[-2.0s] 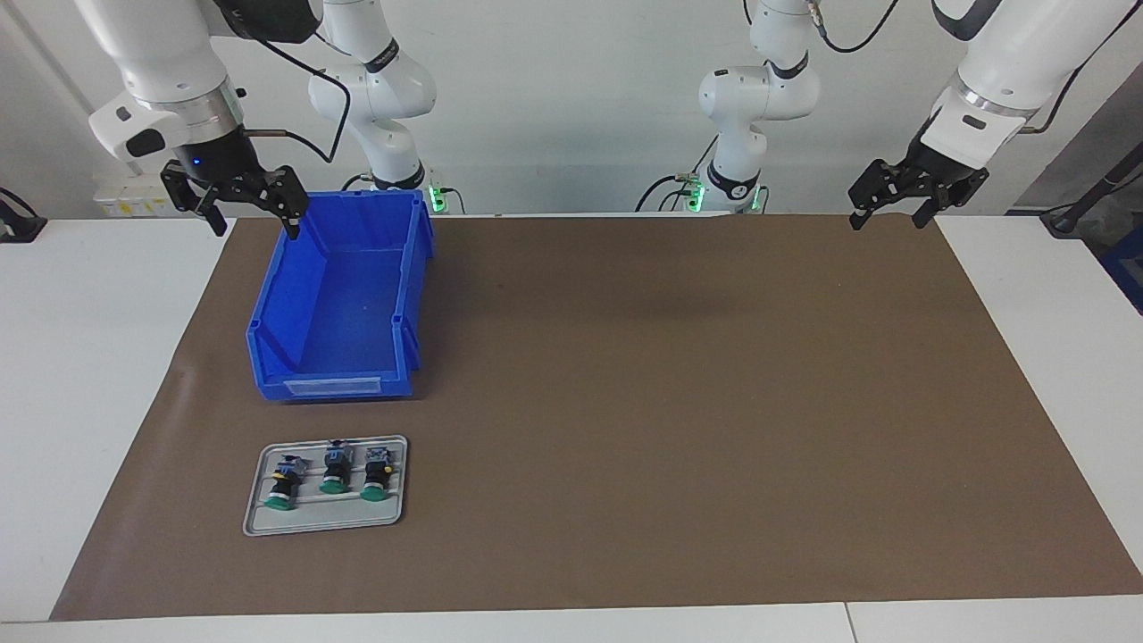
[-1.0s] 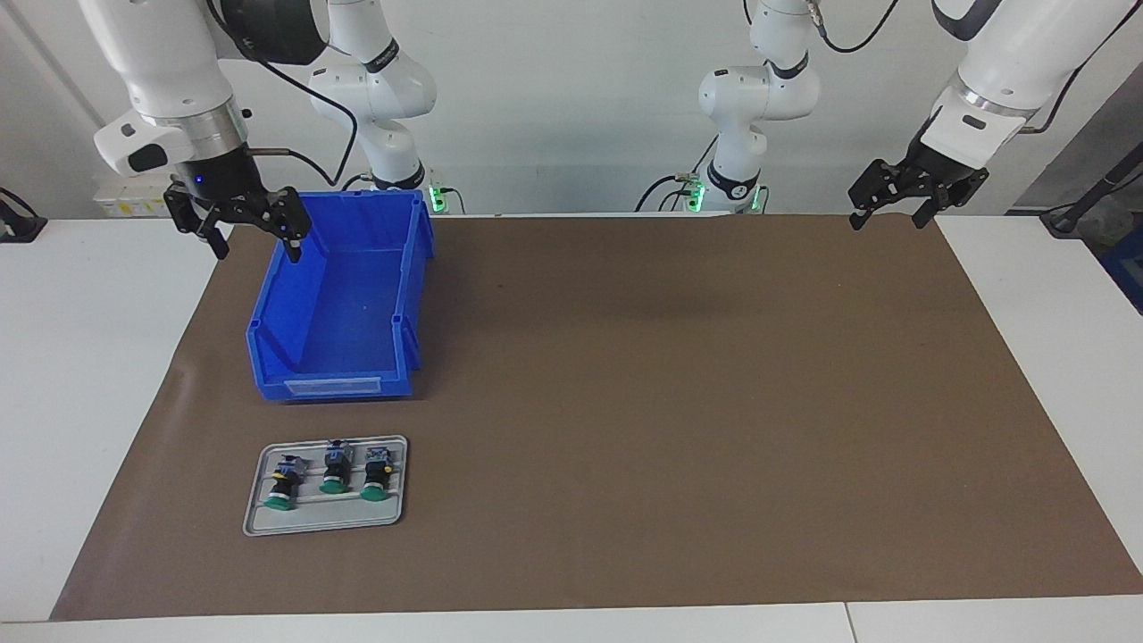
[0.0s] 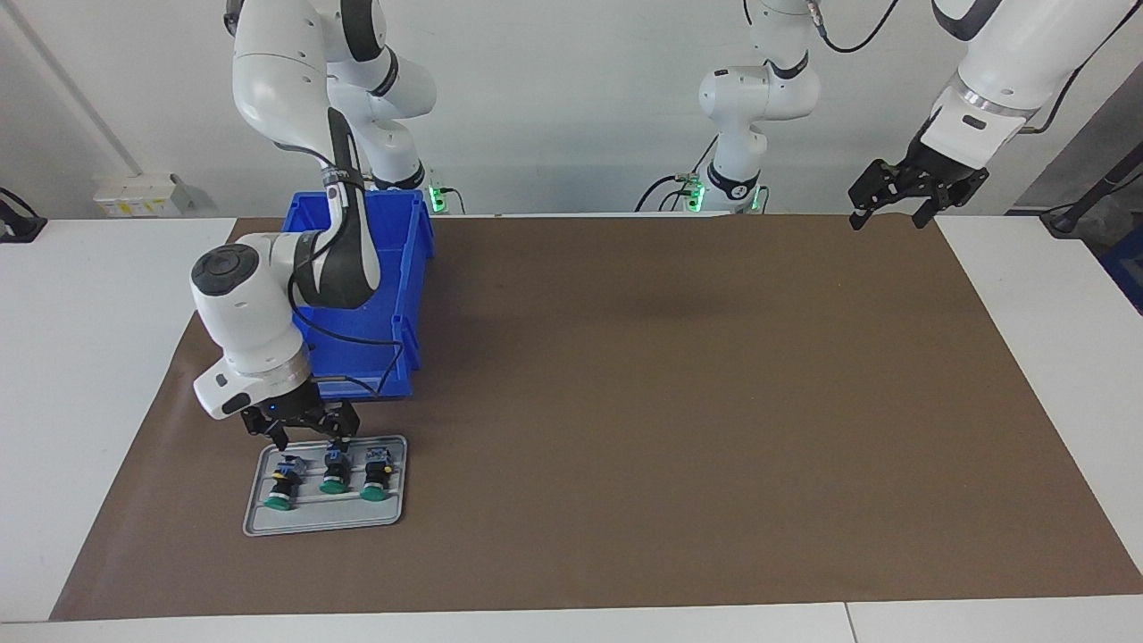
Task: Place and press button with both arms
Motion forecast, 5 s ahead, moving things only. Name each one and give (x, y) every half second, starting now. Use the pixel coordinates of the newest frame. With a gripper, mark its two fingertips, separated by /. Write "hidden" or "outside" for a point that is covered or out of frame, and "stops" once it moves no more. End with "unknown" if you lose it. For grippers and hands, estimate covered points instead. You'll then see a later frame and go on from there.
green-capped push button: (336, 470) (336, 470) (336, 470) (354, 460) (375, 449) (396, 437) (417, 426) (457, 407) (522, 378) (586, 349) (623, 343)
robot's right gripper: (285, 446)/(342, 448) (300, 454)/(348, 455) (311, 461)/(350, 461) (317, 467)/(336, 467) (337, 432)/(356, 438) (408, 411)/(425, 420) (408, 411)/(425, 420) (438, 403)/(453, 414) (439, 382)/(453, 394) (589, 339)/(595, 353) (635, 337)/(638, 349)

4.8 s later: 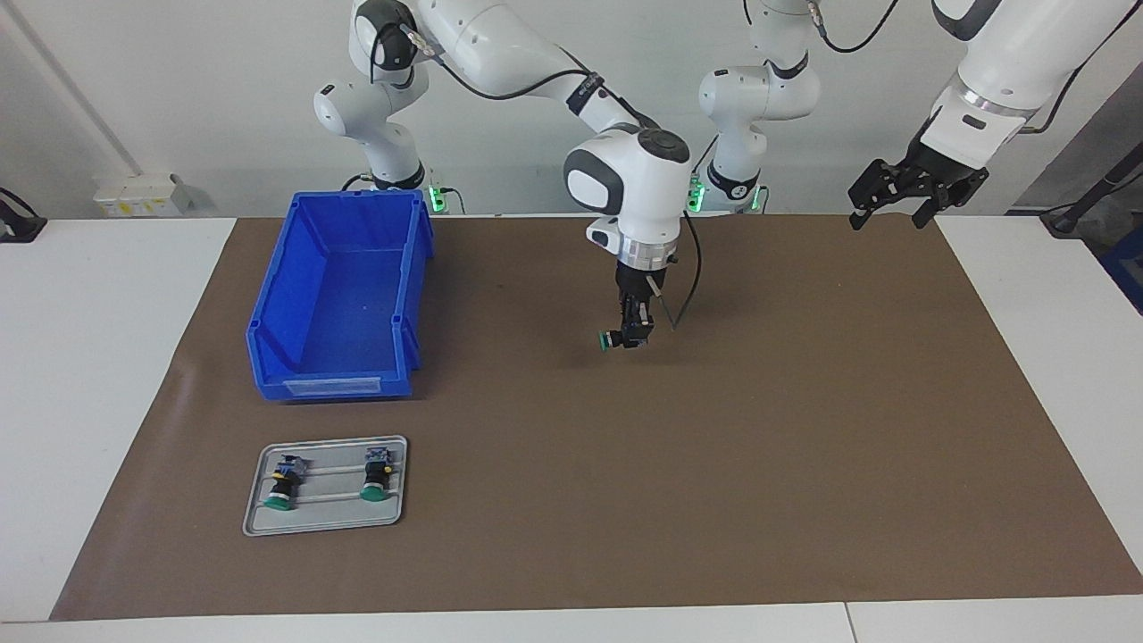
robot's left gripper: (860, 223)/(919, 220) (860, 223)/(919, 220) (860, 223)/(918, 220) (858, 229)/(915, 226) (833, 242)/(895, 252) (767, 252)/(823, 281) (700, 267)/(733, 306) (647, 305)/(668, 344) (622, 324)/(637, 362) (608, 339)/(620, 376) (607, 345)/(616, 372)
robot's right gripper: (626, 334)/(630, 347) (631, 346)/(634, 358) (627, 344)/(637, 368) (570, 333)/(592, 365) (438, 305)/(475, 337) (263, 277)/(322, 295) (199, 232)/(261, 245) (213, 230)/(276, 241) (213, 228)/(279, 235) (224, 221)/(290, 228) (239, 217)/(304, 222)

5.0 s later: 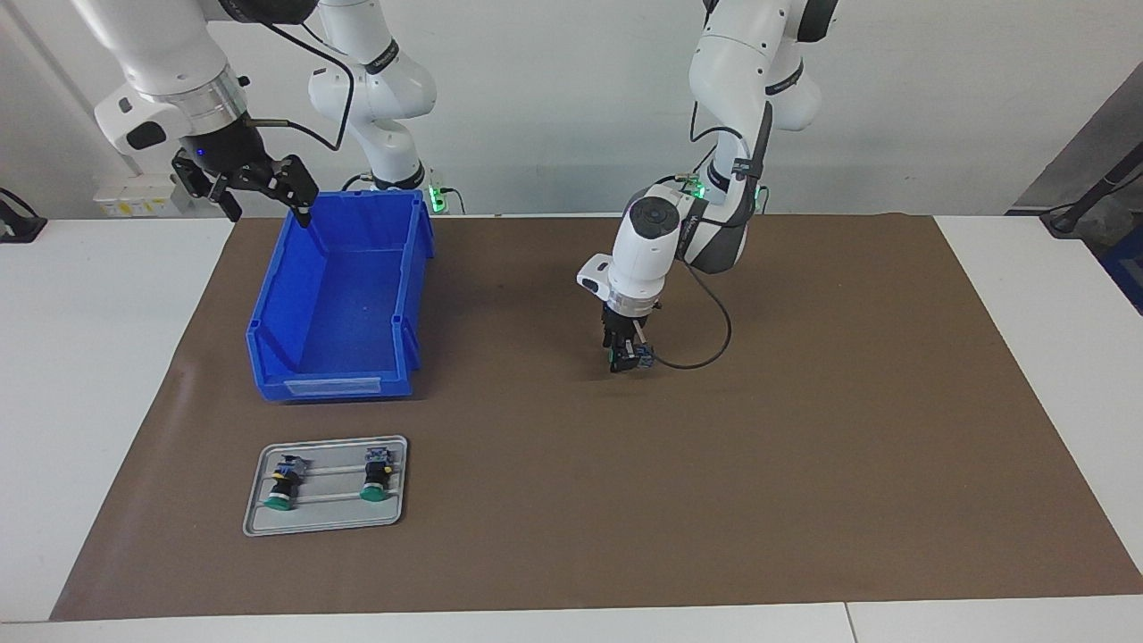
green-capped push button: (630, 355) (630, 357) (660, 353) (688, 359) (677, 354) (660, 342) (641, 337) stops
robot's left gripper: (608, 346)/(616, 372) (612, 354)/(618, 370) (640, 346)/(648, 363) (670, 353)/(681, 371) (659, 351)/(671, 369) (643, 336)/(655, 353) (626, 328)/(637, 347) (616, 326)/(625, 344) (623, 327)/(635, 348) (632, 329)/(645, 351) (634, 318)/(654, 352)

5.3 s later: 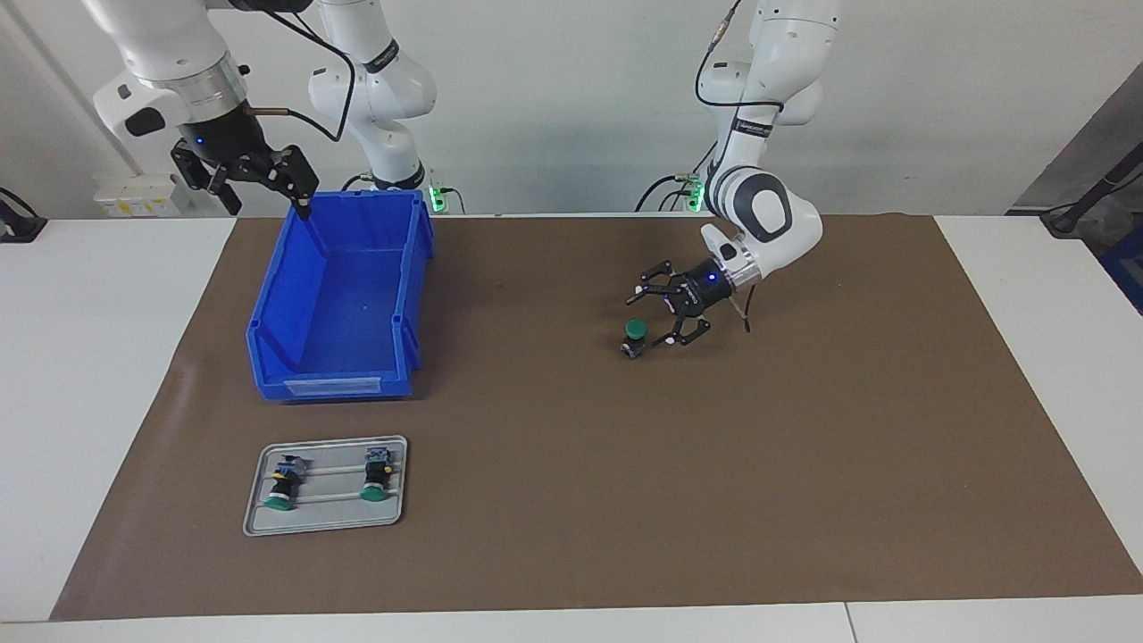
robot's left gripper: (630, 308)/(654, 347) (656, 305)/(681, 345) (675, 308)/(706, 345) (682, 302)/(718, 331) (657, 296)/(700, 313) (647, 305)/(648, 305) (640, 327)/(641, 327) (636, 333)/(637, 333) (649, 307)/(654, 308) (716, 300)/(769, 309) (831, 256)/(895, 266)

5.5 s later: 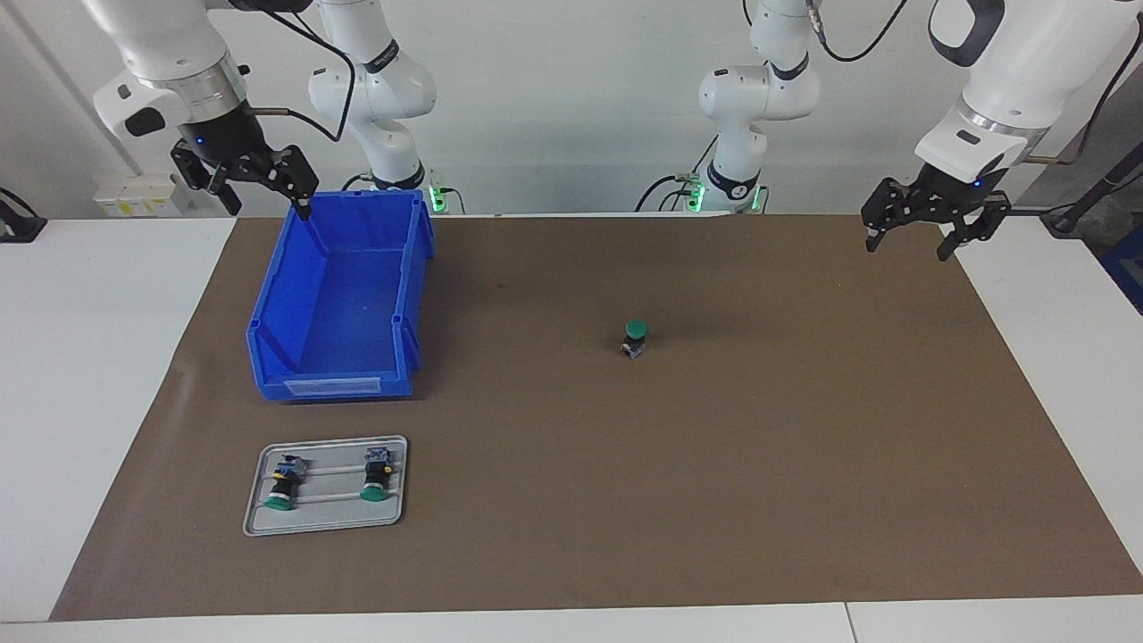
green-capped push button: (634, 339) (634, 339) (634, 339) (634, 339) (634, 339) (634, 339) (635, 340) (635, 342) (627, 343) (510, 343) (394, 343)
robot's right gripper: (239, 210)/(304, 215) (232, 207)/(297, 212) (283, 223)/(348, 225) (456, 257)/(515, 259) (583, 283)/(636, 283) (621, 331)/(669, 329) (615, 343)/(662, 343) (626, 341)/(651, 340) (624, 344)/(644, 344) (492, 318)/(517, 319) (334, 337)/(359, 335)

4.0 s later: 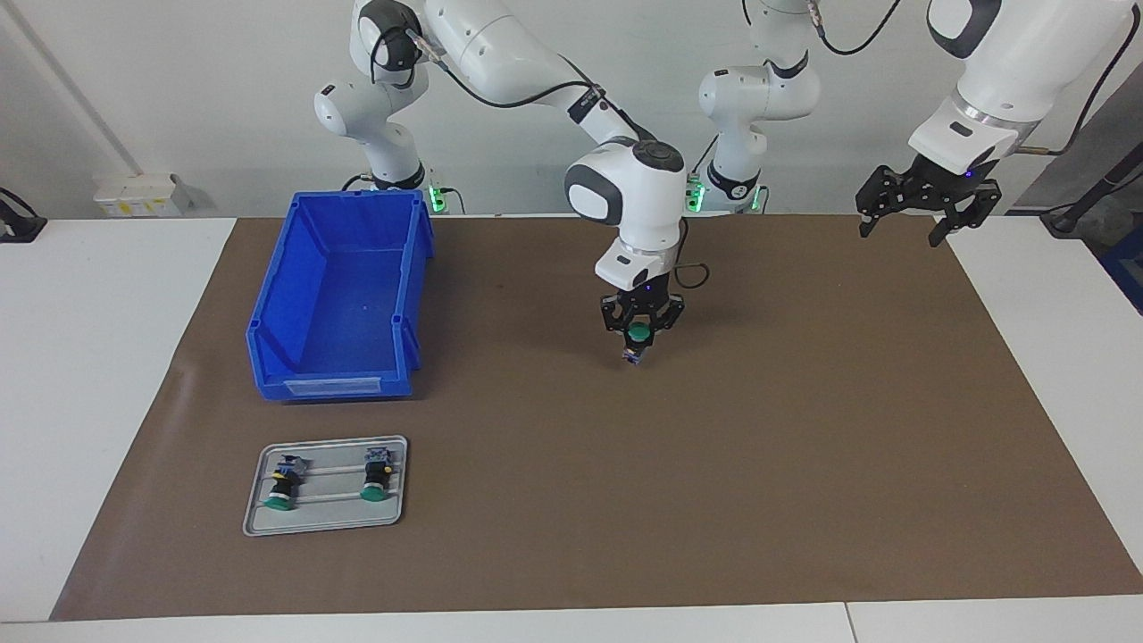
green-capped push button: (636, 343) (519, 343) (403, 343) (335, 344) stops
robot's right gripper: (627, 344)/(648, 344) (505, 319)/(530, 320) (340, 335)/(365, 332) (328, 345)/(349, 342) (335, 340)/(357, 337) (319, 334)/(370, 328) (273, 292)/(333, 289) (216, 205)/(282, 208) (215, 208)/(278, 214) (215, 213)/(282, 216) (222, 214)/(291, 216)

